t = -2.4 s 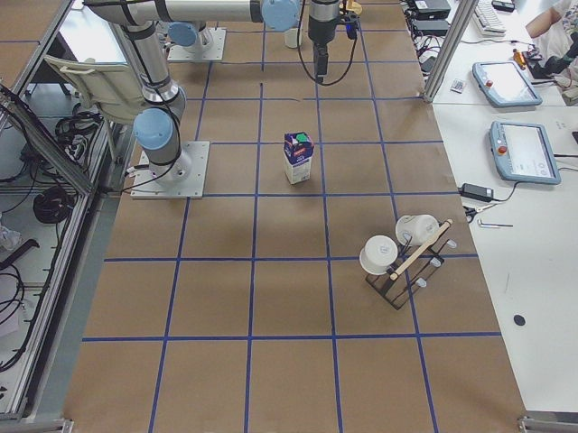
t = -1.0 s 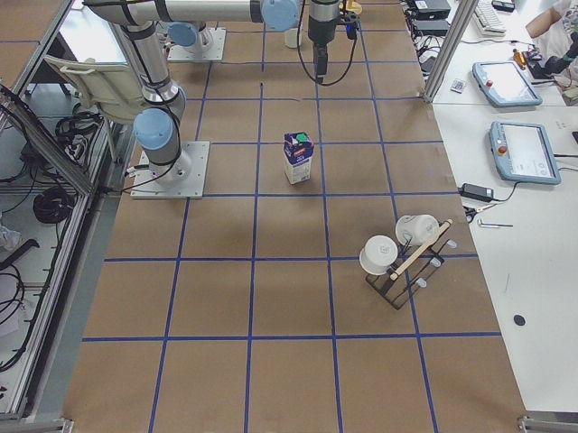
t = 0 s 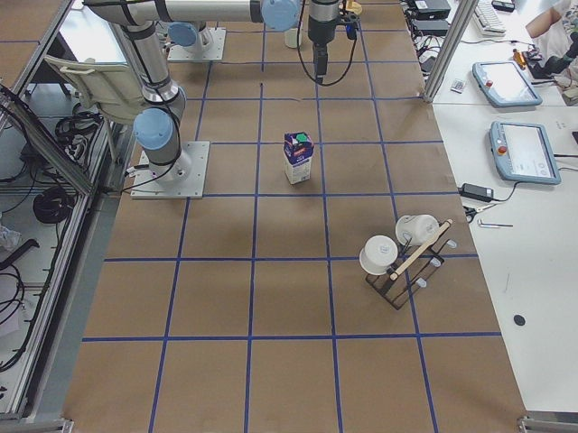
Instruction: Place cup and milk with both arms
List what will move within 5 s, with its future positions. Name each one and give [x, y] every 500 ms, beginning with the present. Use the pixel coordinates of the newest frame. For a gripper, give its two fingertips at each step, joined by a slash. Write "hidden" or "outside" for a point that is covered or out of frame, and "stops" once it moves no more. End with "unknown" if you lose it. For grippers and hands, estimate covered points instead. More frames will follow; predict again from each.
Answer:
robot's right gripper: [317, 65]/[319, 83] [317, 66]/[319, 83] [317, 66]/[319, 84] [317, 66]/[319, 83] [319, 65]/[320, 83] [319, 65]/[320, 83] [324, 66]/[325, 85] [328, 67]/[329, 85] [324, 74]/[325, 92] [320, 93]/[322, 112] [320, 103]/[322, 122]

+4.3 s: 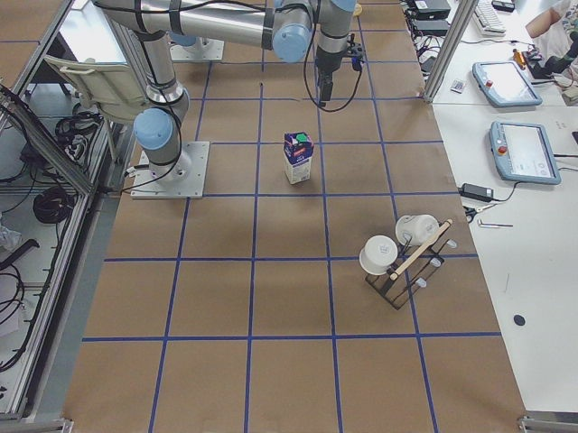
robot's left gripper: outside outside outside/[303, 5] [285, 10]/[296, 19] [284, 17]/[291, 24] [289, 20]/[290, 21] [300, 23]/[301, 23] [300, 41]/[301, 41] [290, 61]/[291, 61] [287, 72]/[287, 73] [286, 76]/[290, 77]
robot's right gripper: [321, 87]/[322, 106] [320, 100]/[322, 119] [319, 105]/[322, 124] [320, 107]/[322, 126] [320, 106]/[323, 126] [320, 106]/[323, 125] [308, 112]/[313, 131] [296, 120]/[303, 139] [294, 126]/[301, 145] [295, 131]/[302, 150] [299, 135]/[306, 152]

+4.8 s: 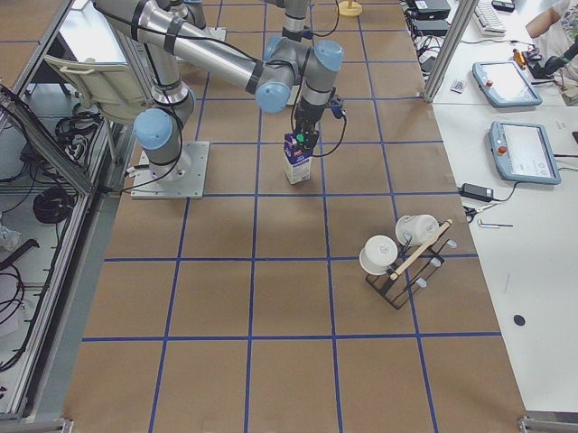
blue and white milk carton: [298, 158] [298, 158] [298, 158] [300, 157] [313, 147] [317, 131] [318, 112] [315, 99] [307, 98] [303, 98] [300, 98]
robot's left gripper: [287, 76]/[287, 76] [289, 70]/[298, 73] [310, 37]/[329, 40] [313, 6]/[328, 11] outside outside stops
robot's right gripper: [297, 134]/[304, 152] [300, 134]/[307, 151] [297, 135]/[303, 151] [298, 139]/[301, 148] [308, 132]/[310, 140] [328, 104]/[329, 112] [324, 86]/[323, 93] [313, 80]/[313, 86] [306, 79]/[306, 86] [299, 77]/[299, 83] [297, 78]/[297, 85]

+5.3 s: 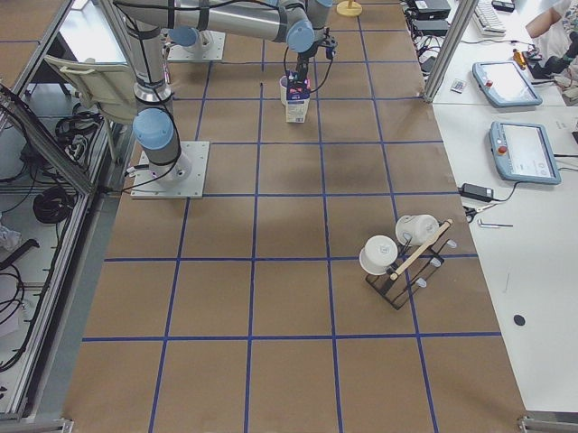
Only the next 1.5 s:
robot's right gripper: [299, 72]/[298, 86] [315, 62]/[314, 79] stops

